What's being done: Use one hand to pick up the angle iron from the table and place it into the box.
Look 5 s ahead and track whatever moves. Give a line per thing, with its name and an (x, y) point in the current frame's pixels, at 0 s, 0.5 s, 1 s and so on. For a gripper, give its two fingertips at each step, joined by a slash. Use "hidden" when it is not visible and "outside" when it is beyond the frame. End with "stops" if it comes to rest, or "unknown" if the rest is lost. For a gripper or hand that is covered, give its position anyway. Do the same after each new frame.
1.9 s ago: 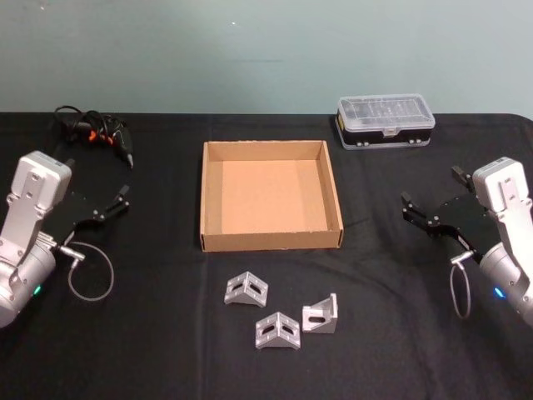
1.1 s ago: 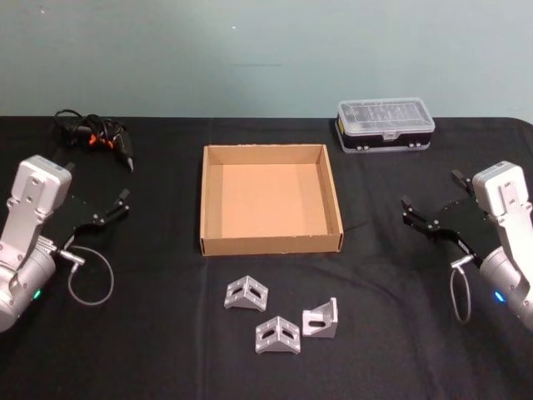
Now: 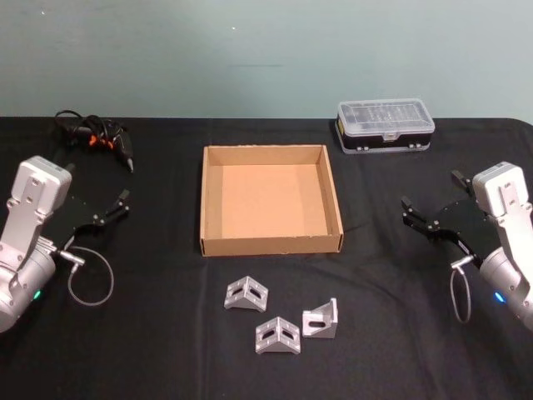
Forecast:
robot's right gripper: (407, 199)/(455, 173) (407, 199)/(455, 173) (398, 201)/(444, 173) (388, 205)/(429, 162) (372, 263)/(393, 206) (364, 313)/(370, 252) (351, 347)/(353, 288) (341, 343)/(345, 287) (329, 338)/(334, 285) (326, 338)/(331, 284) (322, 335)/(326, 290)

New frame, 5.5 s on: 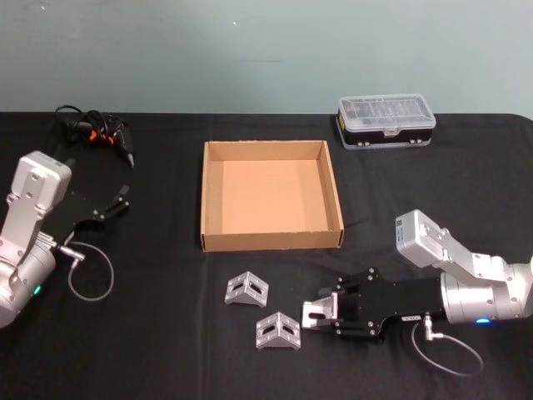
silver metal angle bracket: (321, 312) (323, 280) (324, 218) (311, 186) (297, 192) (298, 198) (301, 203) (303, 212) stops
robot's right gripper: (323, 324)/(324, 299) (323, 297)/(327, 271) (327, 216)/(338, 193) (309, 190)/(322, 171) (290, 203)/(303, 186) (292, 206)/(306, 189) (297, 206)/(312, 190) (293, 214)/(317, 188) (301, 188)/(336, 154) (311, 220)/(341, 171) (307, 305)/(318, 243)

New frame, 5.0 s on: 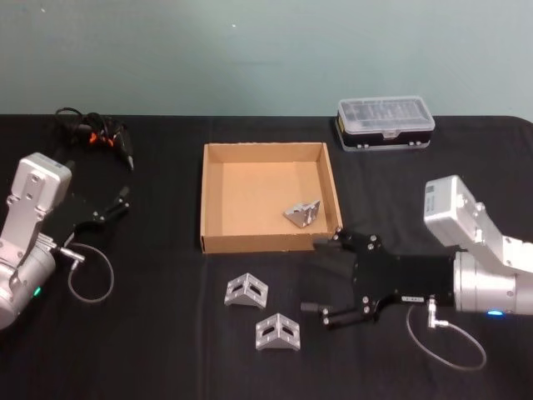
silver metal angle bracket: (277, 333) (277, 333) (277, 333) (277, 333) (277, 333) (277, 334) (277, 324) (284, 267) (290, 211) (277, 181) (257, 195)
robot's right gripper: (307, 305)/(318, 243) (304, 355)/(306, 295) (295, 364)/(297, 306) (282, 365)/(284, 309) (276, 361)/(279, 305) (272, 355)/(274, 313) (271, 342)/(272, 316) (285, 271)/(293, 248) (306, 191)/(321, 171) (269, 185)/(284, 167) (249, 199)/(263, 182)

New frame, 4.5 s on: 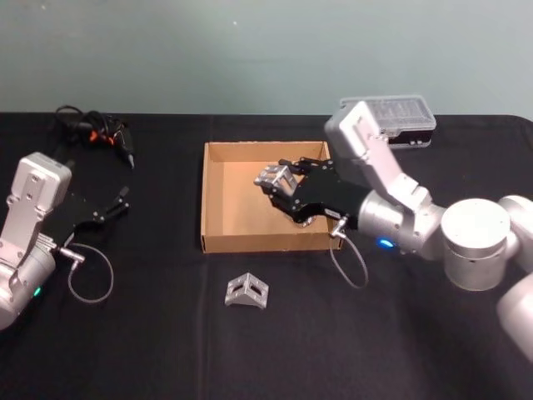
silver metal angle bracket: (277, 181) (257, 195) (265, 208) (267, 214) stops
robot's right gripper: (269, 185)/(284, 167) (249, 199)/(263, 182) (255, 211)/(269, 195) (249, 216)/(274, 189) (252, 196)/(288, 161) (262, 236)/(292, 188) (266, 299)/(284, 243) (259, 322)/(274, 269) (248, 324)/(261, 274) (241, 311)/(255, 262) (239, 307)/(252, 260)

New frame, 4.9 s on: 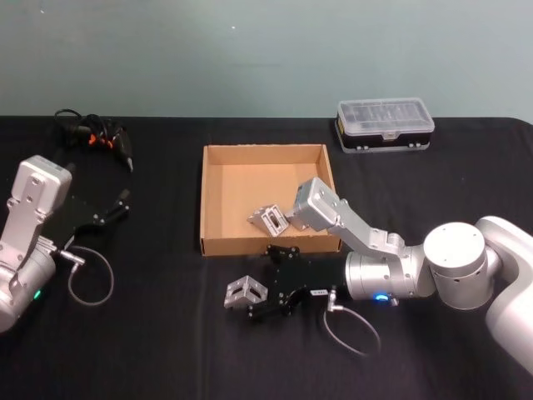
silver metal angle bracket: (247, 291) (247, 291) (245, 292) (243, 289) (249, 251) (246, 205) (234, 179) (228, 194) (235, 204) (239, 211) (239, 212)
robot's right gripper: (239, 305)/(253, 258) (237, 312)/(250, 265) (237, 309)/(247, 272) (238, 303)/(244, 281) (243, 267)/(250, 244) (249, 198)/(261, 178) (223, 186)/(236, 168) (220, 199)/(233, 182) (227, 211)/(239, 193) (229, 214)/(242, 196) (222, 217)/(249, 181)

